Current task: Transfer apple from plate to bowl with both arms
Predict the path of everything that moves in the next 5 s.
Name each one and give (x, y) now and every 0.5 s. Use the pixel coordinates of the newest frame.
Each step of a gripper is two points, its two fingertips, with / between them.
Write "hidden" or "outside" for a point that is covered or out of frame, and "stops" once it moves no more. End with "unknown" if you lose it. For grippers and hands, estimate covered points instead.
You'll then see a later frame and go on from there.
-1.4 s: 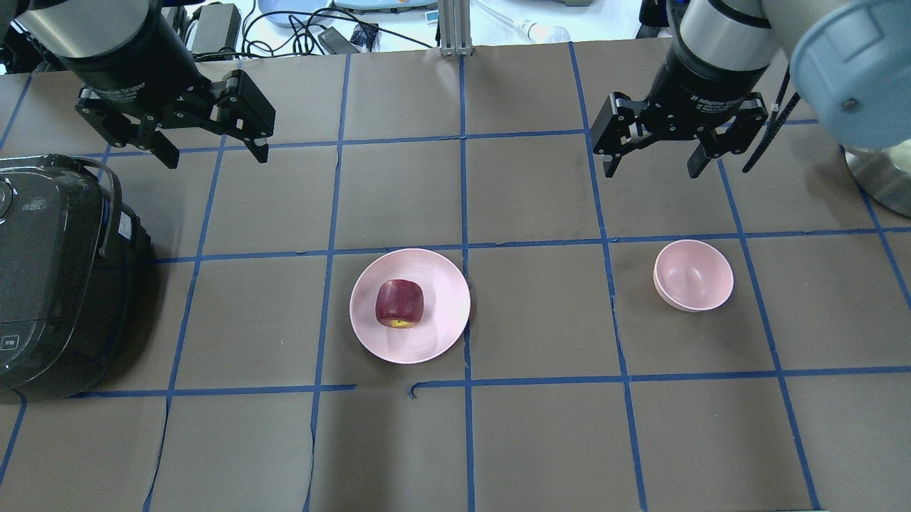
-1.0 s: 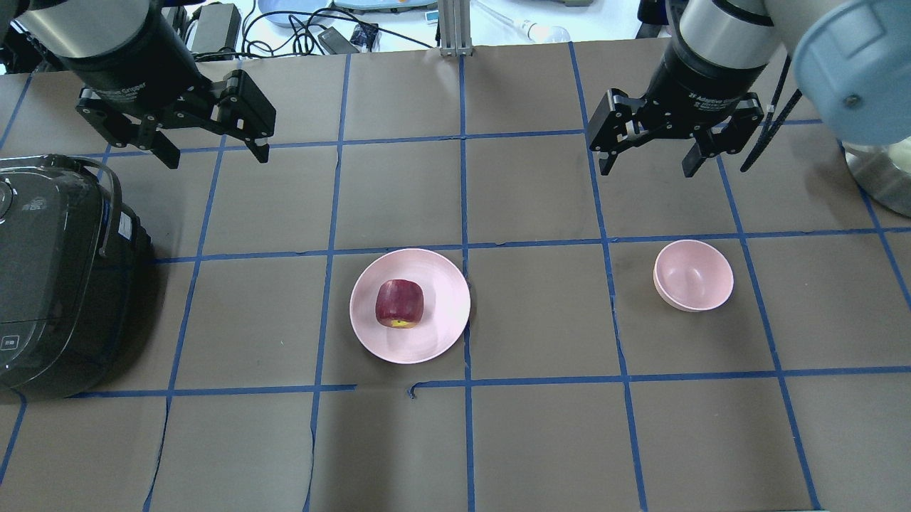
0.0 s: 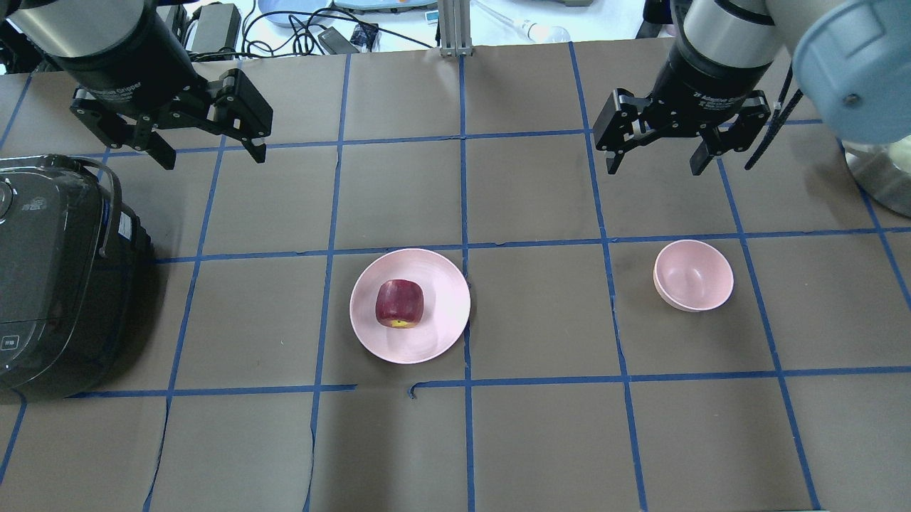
red apple: (400, 303) (400, 303) (400, 303) (400, 303) (400, 303) (400, 303) (400, 303) (400, 303) (401, 297) (401, 274) (392, 236)
small pink bowl: (693, 276) (693, 276) (693, 276) (693, 276) (693, 276) (693, 276) (693, 276) (693, 276) (692, 276) (684, 273) (668, 261)
robot's left gripper: (177, 163)/(260, 156) (177, 166)/(260, 159) (182, 167)/(265, 159) (183, 169)/(265, 161) (199, 175)/(279, 167) (294, 219)/(361, 212) (359, 285)/(415, 280) (375, 305)/(428, 303) (381, 306)/(428, 304) (383, 273)/(428, 270) (368, 234)/(419, 229)
robot's right gripper: (616, 167)/(693, 169) (620, 165)/(698, 167) (622, 164)/(700, 166) (638, 159)/(716, 163) (683, 150)/(760, 158) (721, 156)/(788, 163) (690, 219)/(745, 225) (686, 262)/(739, 262) (691, 278)/(743, 278) (713, 286)/(724, 285) (708, 266)/(711, 266)

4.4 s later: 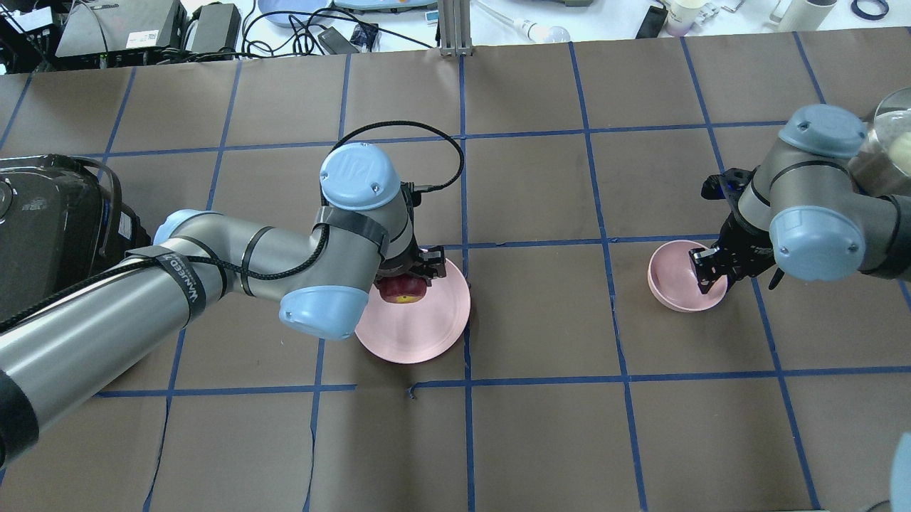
red apple: (403, 282) (394, 243) (399, 229) (406, 231) (423, 236) (454, 248) (489, 261) (524, 274) (539, 278) stops
small pink bowl: (688, 276) (671, 264) (612, 259) (559, 271) (535, 279) stops
robot's left gripper: (383, 283)/(428, 281) (369, 238)/(420, 234) (374, 234)/(426, 223) (383, 239)/(432, 223) (391, 245)/(438, 224) (440, 259)/(483, 234) (501, 278)/(538, 250) (515, 290)/(552, 264) (513, 274)/(559, 246) (474, 221)/(532, 199) (380, 198)/(456, 189)
robot's right gripper: (705, 287)/(727, 285) (718, 270)/(721, 270) (646, 265)/(648, 265) (576, 288)/(579, 289) (567, 274)/(582, 277) (613, 229)/(663, 237) (698, 220)/(759, 225) (714, 216)/(777, 221) (720, 211)/(784, 216) (737, 160)/(810, 162) (678, 127)/(755, 122)

